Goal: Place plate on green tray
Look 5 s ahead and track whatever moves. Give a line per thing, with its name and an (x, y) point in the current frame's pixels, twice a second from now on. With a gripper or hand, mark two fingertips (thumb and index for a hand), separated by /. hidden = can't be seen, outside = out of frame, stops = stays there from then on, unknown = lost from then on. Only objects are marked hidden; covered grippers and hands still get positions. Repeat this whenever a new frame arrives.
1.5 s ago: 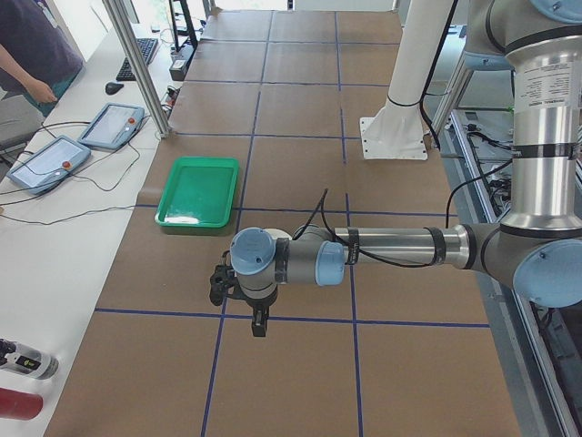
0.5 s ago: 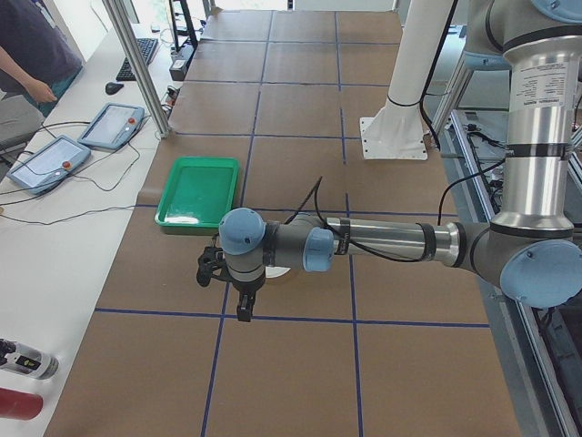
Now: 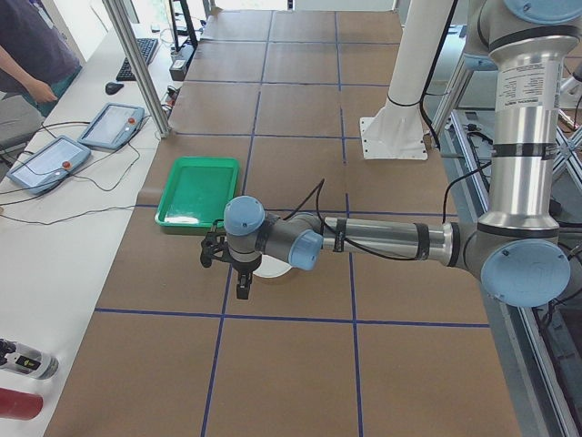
white plate with yellow utensil: (270, 253) (270, 253) (270, 253) (270, 253) (270, 253) (270, 253) (270, 253) (270, 253) (271, 243) (273, 231) (270, 217)
person's hand: (55, 95)/(56, 101) (57, 96)/(59, 102) (59, 98)/(62, 103) (60, 94)/(63, 100) (59, 87)/(63, 93) (58, 80)/(62, 85) (58, 73)/(61, 79) (58, 66)/(60, 72) (62, 67)/(65, 73) (67, 69)/(70, 75) (72, 71)/(74, 78)
robot's left gripper: (244, 294)/(249, 264) (253, 293)/(257, 266) (259, 286)/(263, 261) (260, 288)/(265, 263) (260, 291)/(265, 266) (261, 290)/(266, 266) (264, 287)/(268, 267) (266, 280)/(267, 273) (267, 269)/(267, 267) (275, 258)/(275, 257) (268, 241)/(268, 240)

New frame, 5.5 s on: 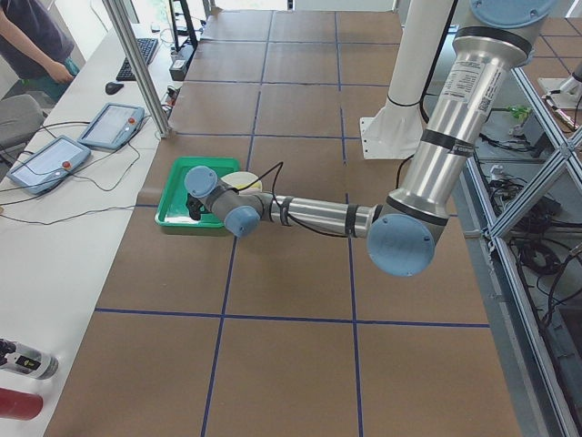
white plate with yellow utensil: (238, 191) (225, 190) (212, 188) (205, 189) (205, 189) (205, 189) (205, 189) (205, 189) hidden hidden hidden
person's hand: (69, 74)/(72, 80) (66, 75)/(68, 82) (62, 77)/(64, 83) (61, 77)/(63, 84) (63, 77)/(65, 83) (64, 79)/(66, 84) (64, 83)/(66, 89) (64, 87)/(66, 94) (63, 92)/(63, 99) stops
robot's left gripper: (240, 215)/(240, 214) (217, 204)/(217, 203) (210, 202)/(210, 201) (212, 204)/(212, 203) (214, 206)/(212, 201) (213, 210)/(204, 189) (212, 204)/(206, 182) (202, 210)/(201, 185) (198, 229)/(205, 204) (207, 272)/(219, 245) (218, 304)/(231, 274)

